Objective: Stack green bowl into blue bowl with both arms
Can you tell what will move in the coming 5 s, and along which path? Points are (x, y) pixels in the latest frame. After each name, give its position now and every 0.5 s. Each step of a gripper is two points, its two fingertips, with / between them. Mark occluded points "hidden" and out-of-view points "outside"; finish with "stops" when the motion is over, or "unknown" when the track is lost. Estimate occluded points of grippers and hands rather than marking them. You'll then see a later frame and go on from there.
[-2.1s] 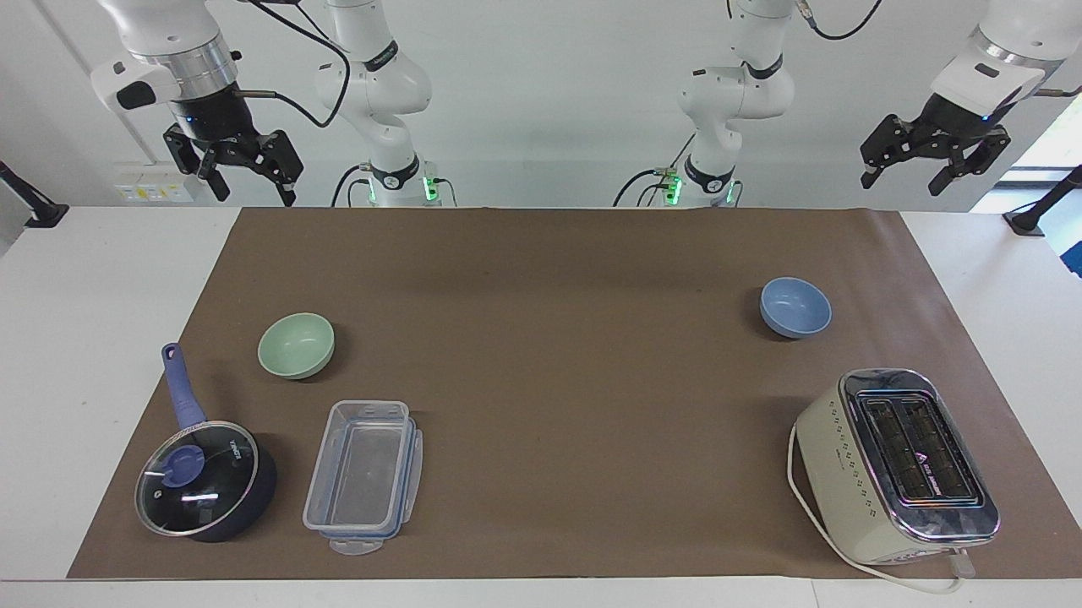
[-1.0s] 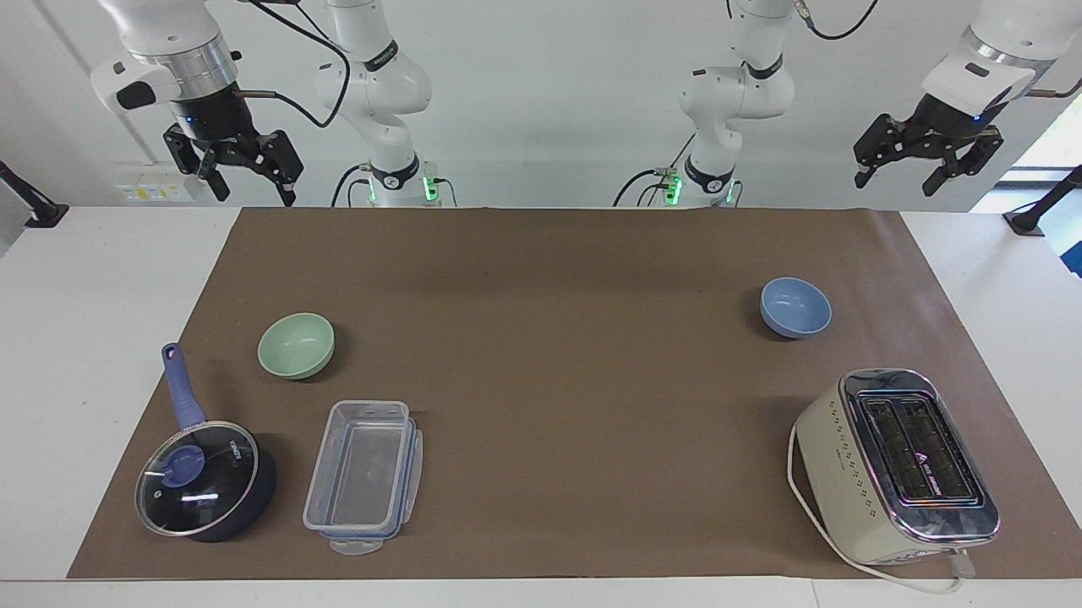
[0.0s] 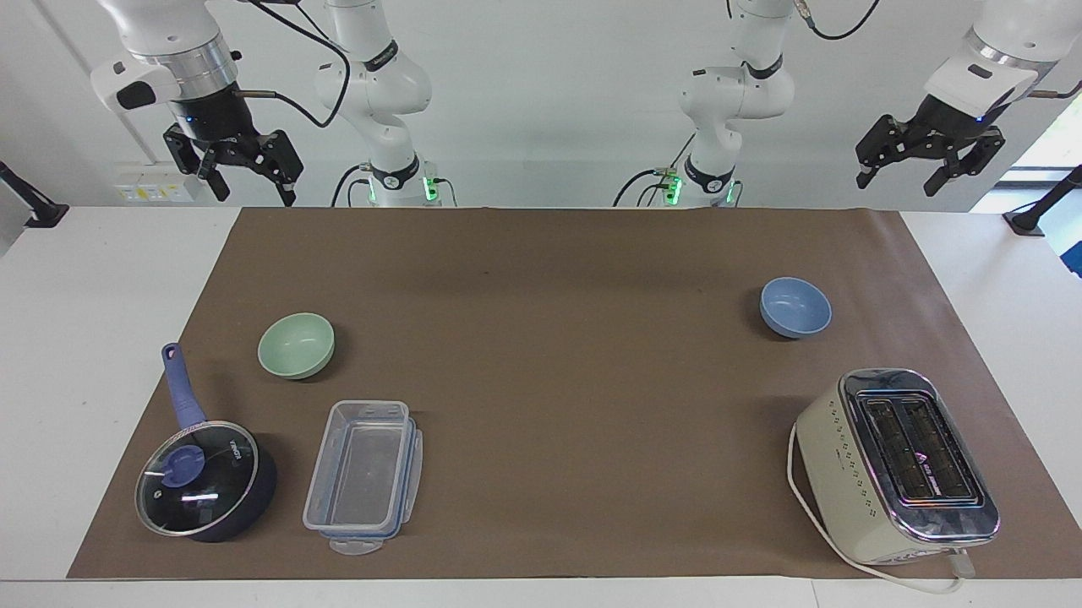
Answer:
robot's left gripper: (866, 184)/(928, 190) (866, 184)/(929, 190) (863, 184)/(925, 190) (870, 220)/(924, 224) (853, 262)/(902, 266) (833, 281)/(877, 284) (814, 296)/(855, 298) (806, 310)/(844, 312) (812, 312)/(838, 314) (829, 313)/(830, 314) (830, 312)/(832, 312)

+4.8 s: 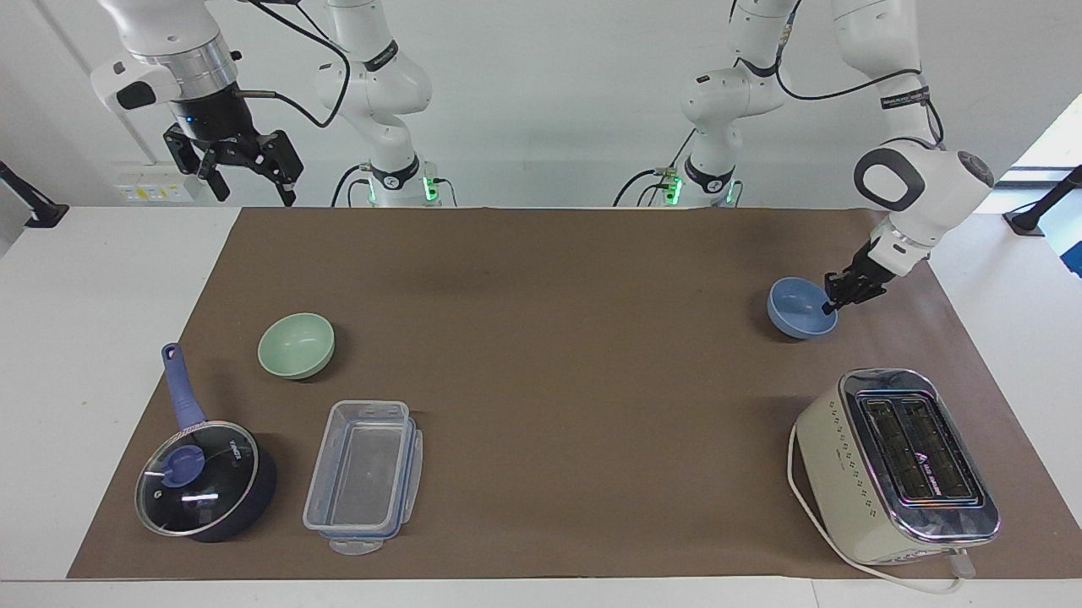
blue bowl: (801, 307) (793, 295) (735, 291) (643, 296) (563, 295) (540, 296) stops
robot's left gripper: (828, 313)/(830, 313) (828, 304)/(829, 304) (767, 299)/(769, 299) (667, 298)/(669, 298) (581, 297)/(582, 297) (570, 300)/(572, 300) (568, 302)/(570, 302) (560, 303)/(585, 303) (600, 282)/(647, 286) (717, 242)/(774, 251) (798, 204)/(861, 214)
robot's right gripper: (227, 197)/(289, 202) (227, 197)/(289, 202) (227, 197)/(289, 202) (227, 197)/(289, 202) (227, 197)/(289, 202) (227, 197)/(289, 202) (227, 197)/(289, 202) (227, 197)/(289, 202) (228, 196)/(290, 201) (228, 209)/(288, 212) (222, 301)/(278, 297)

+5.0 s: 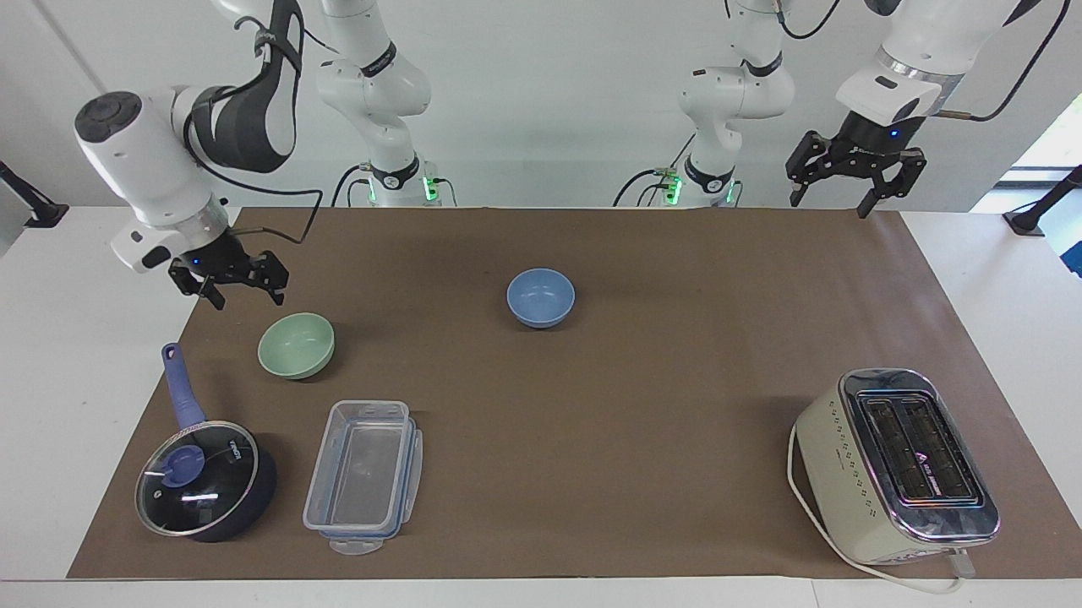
green bowl: (296, 346) (296, 346) (296, 346) (299, 344) (307, 334) (349, 321) (439, 316) (510, 301) (540, 285) stops
robot's left gripper: (799, 203)/(862, 213) (812, 200)/(877, 209) stops
robot's right gripper: (223, 305)/(279, 301) (243, 347)/(292, 339) (246, 343)/(290, 334) (266, 342)/(278, 340) (271, 343)/(273, 343) (307, 328)/(309, 327) (402, 325)/(404, 324) (473, 307)/(476, 307) (507, 291)/(509, 290) stops

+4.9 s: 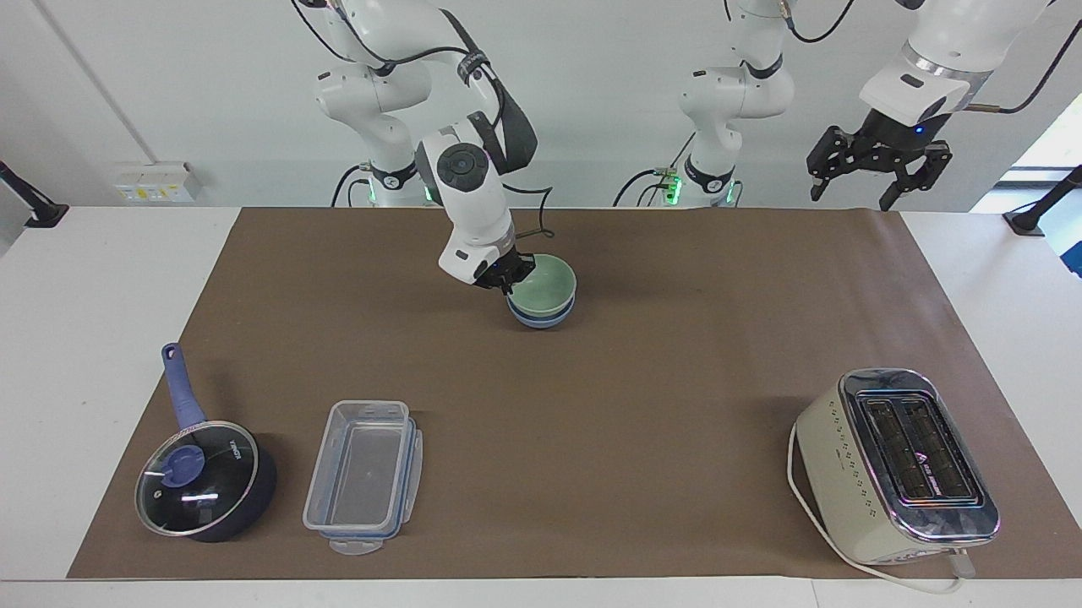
robot's right gripper: (507, 292)/(509, 291) (508, 295)/(510, 294) (508, 296)/(513, 295) (497, 298)/(527, 291) (461, 290)/(510, 282) (341, 252)/(396, 253) (289, 197)/(347, 201) (284, 196)/(342, 201) (235, 177)/(292, 184) (211, 172)/(269, 177) (233, 177)/(293, 181)

